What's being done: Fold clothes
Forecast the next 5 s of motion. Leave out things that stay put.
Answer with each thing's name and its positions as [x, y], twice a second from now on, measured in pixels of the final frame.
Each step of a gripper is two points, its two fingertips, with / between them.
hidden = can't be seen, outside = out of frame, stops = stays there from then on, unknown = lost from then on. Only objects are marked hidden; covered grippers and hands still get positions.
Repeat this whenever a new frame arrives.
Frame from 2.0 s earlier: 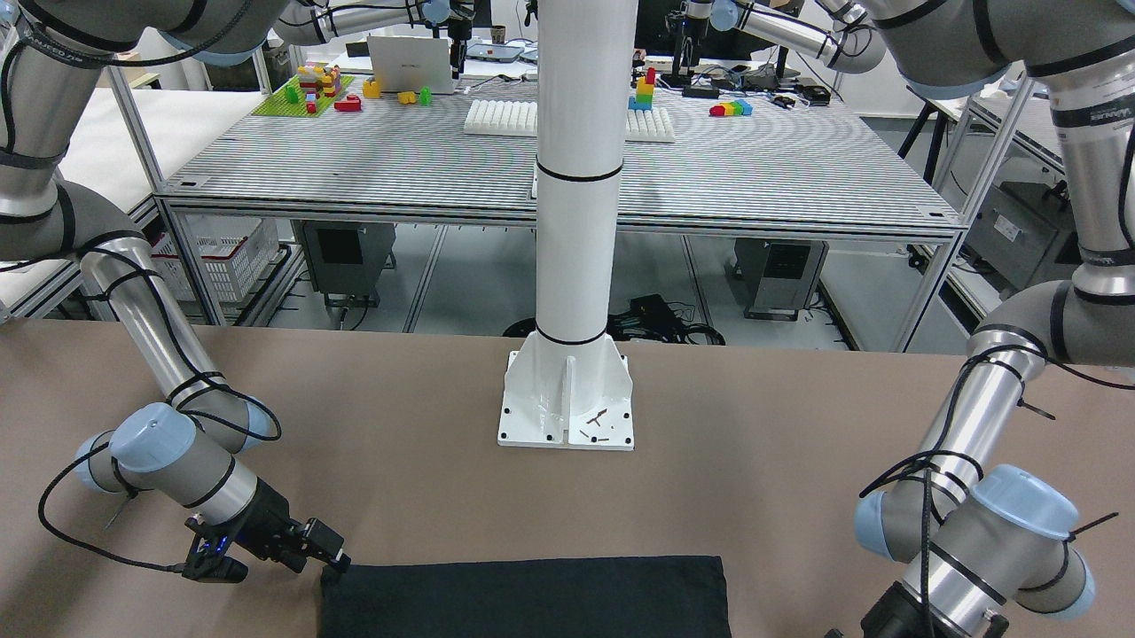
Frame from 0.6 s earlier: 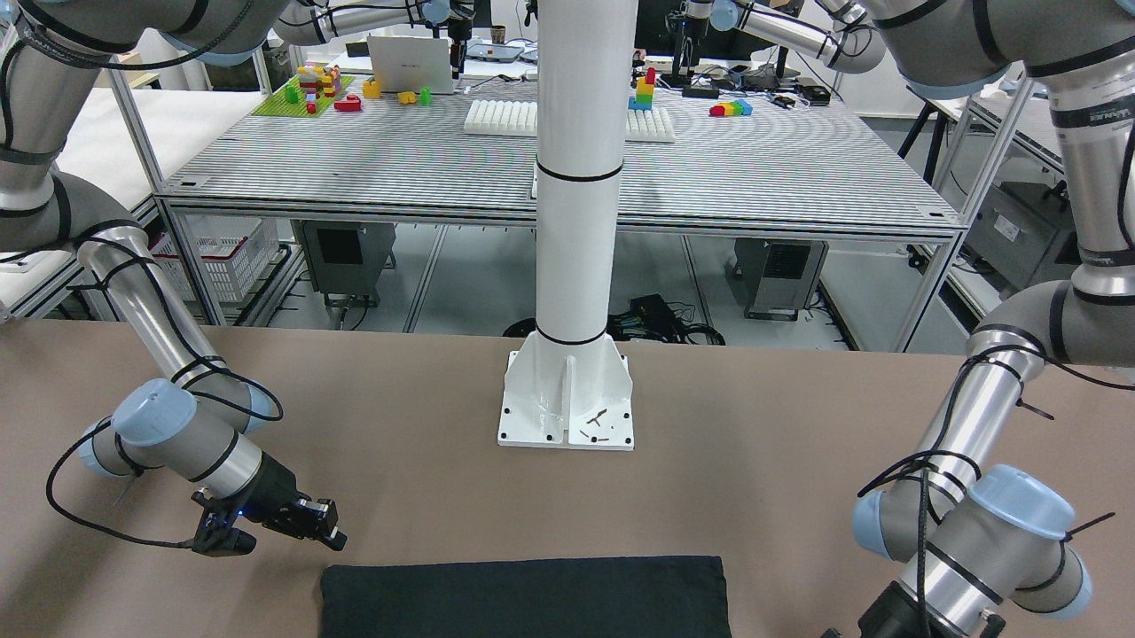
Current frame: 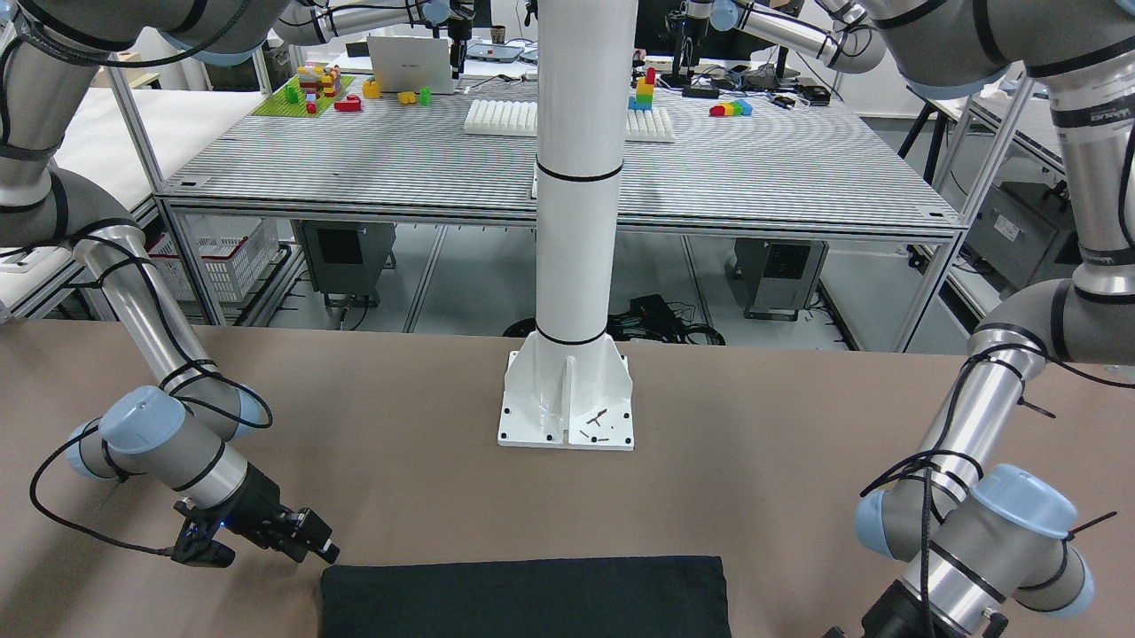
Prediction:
black garment: [527, 599] [527, 599] [527, 597] [528, 593] [529, 584] [530, 570] stops
left gripper: [337, 553]/[330, 562] [342, 575]/[335, 584] [357, 577]/[350, 586] [390, 537]/[383, 547] [428, 498]/[414, 511] [469, 461]/[440, 479] [470, 461]/[432, 483] [434, 495]/[394, 520] [397, 529]/[355, 557] [384, 541]/[342, 569] [384, 542]/[341, 569]
right gripper: outside outside outside outside outside outside outside outside [787, 634]/[839, 636] [783, 632]/[823, 636] [778, 629]/[799, 636]

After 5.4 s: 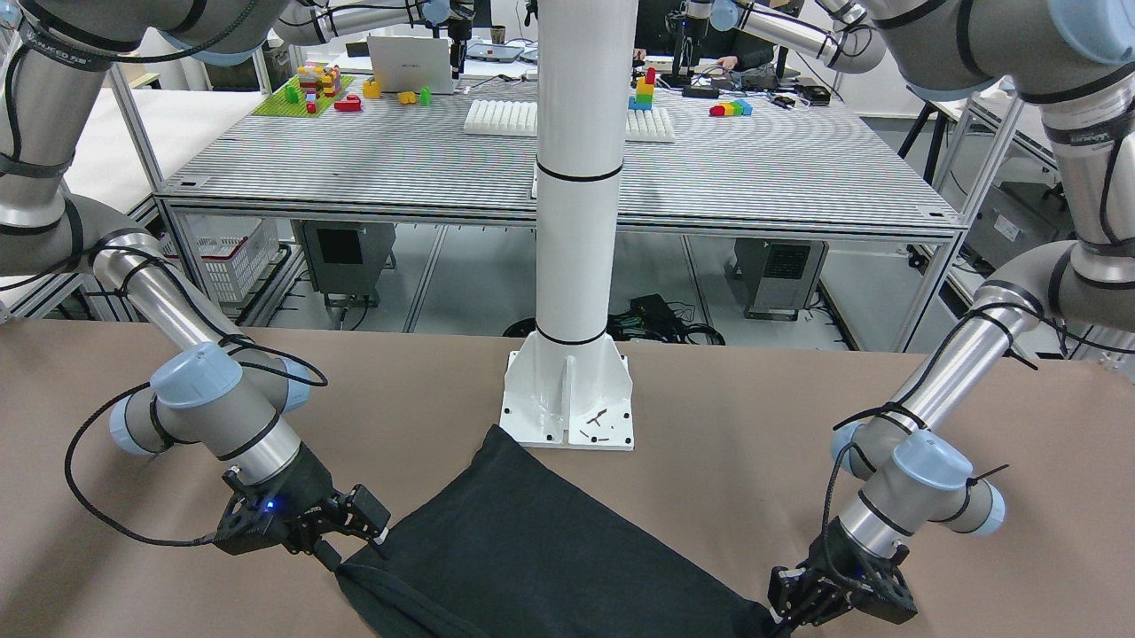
black garment: [530, 564] [534, 564] [539, 565] [546, 573] [553, 579] stops
left gripper: [383, 542]/[340, 569] [381, 542]/[337, 570] [380, 542]/[334, 571] [379, 552]/[328, 572] [380, 565]/[324, 577] [391, 583]/[332, 592] [401, 601]/[339, 606] outside outside outside outside

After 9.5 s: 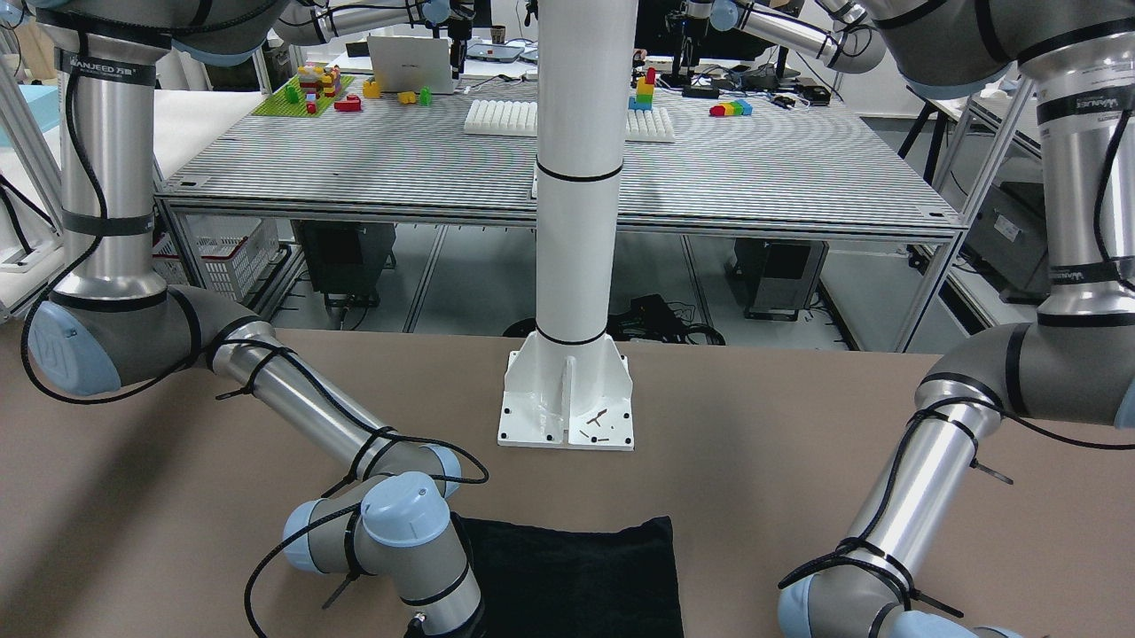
left gripper: outside outside outside [468, 631]/[409, 635] [482, 609]/[426, 617] [497, 587]/[443, 599] [495, 573]/[444, 585] [493, 559]/[445, 572] [491, 545]/[445, 558] [501, 539]/[471, 549] [512, 533]/[499, 541]

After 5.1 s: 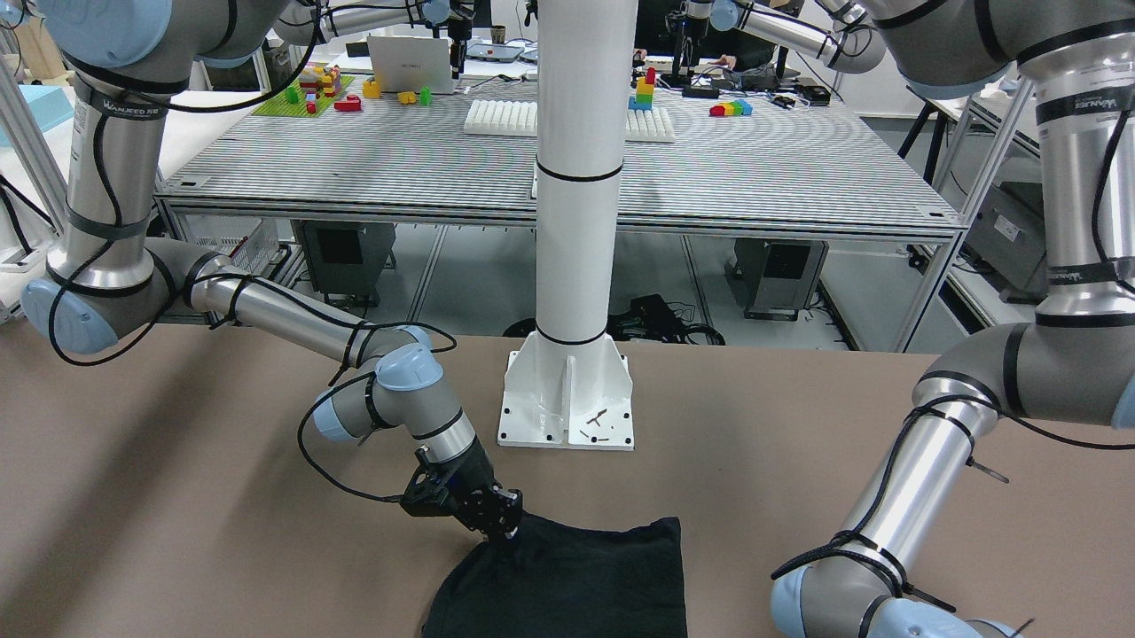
black garment: [567, 583] [567, 583] [565, 583] [562, 583] [561, 584] [559, 584] [557, 585] [555, 585] [553, 583] [547, 566] [541, 550]
left gripper: [514, 532]/[505, 539] [512, 534]/[503, 541] [507, 539]/[498, 546] [502, 544]/[494, 551] [499, 547]/[490, 555] [496, 551]/[487, 558] [495, 553]/[486, 560] [495, 553]/[486, 560] [495, 547]/[487, 554] [500, 507]/[492, 514] [505, 467]/[497, 474]
right gripper: outside outside outside [727, 634]/[786, 636] [693, 590]/[747, 599] [656, 541]/[703, 556] [640, 517]/[676, 532] [642, 515]/[662, 526] [643, 511]/[650, 518] [638, 491]/[644, 498] [633, 472]/[639, 479]

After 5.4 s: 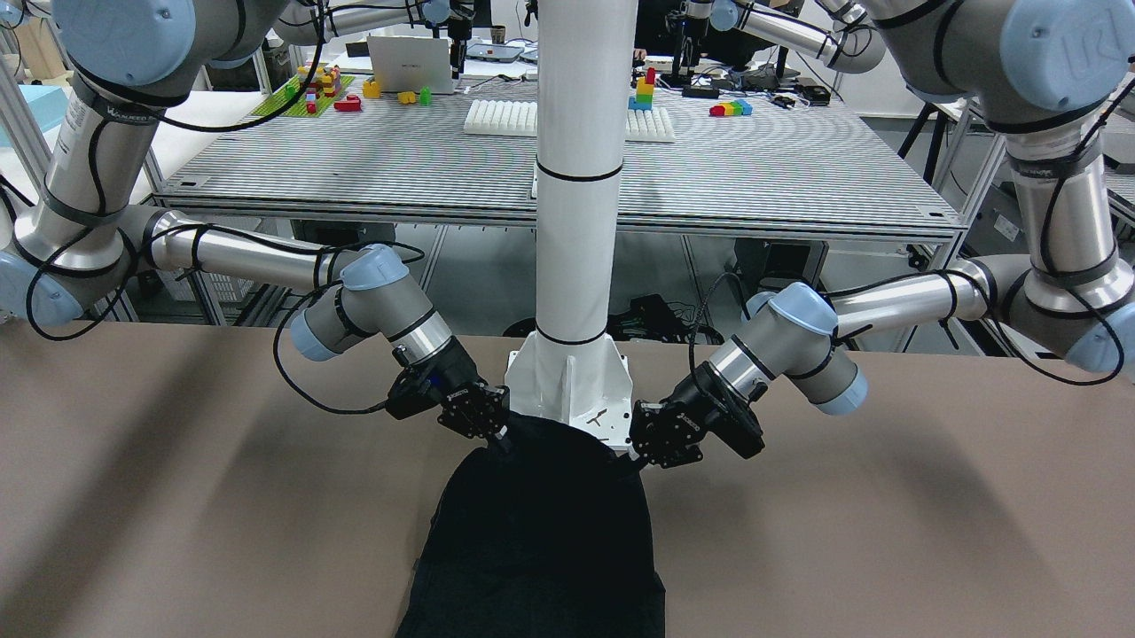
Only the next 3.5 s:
black garment: [537, 539] [532, 570] [527, 601] [527, 615] [527, 617] [520, 618] [514, 618] [509, 617]
left gripper: [509, 438]/[500, 445] [484, 508]/[475, 514] [458, 578]/[449, 583] [449, 623]/[439, 627] [447, 636]/[436, 636] [478, 636]/[432, 636] outside outside
right gripper: [630, 457]/[635, 464] [649, 530]/[656, 537] [668, 603]/[677, 610] outside outside outside outside outside

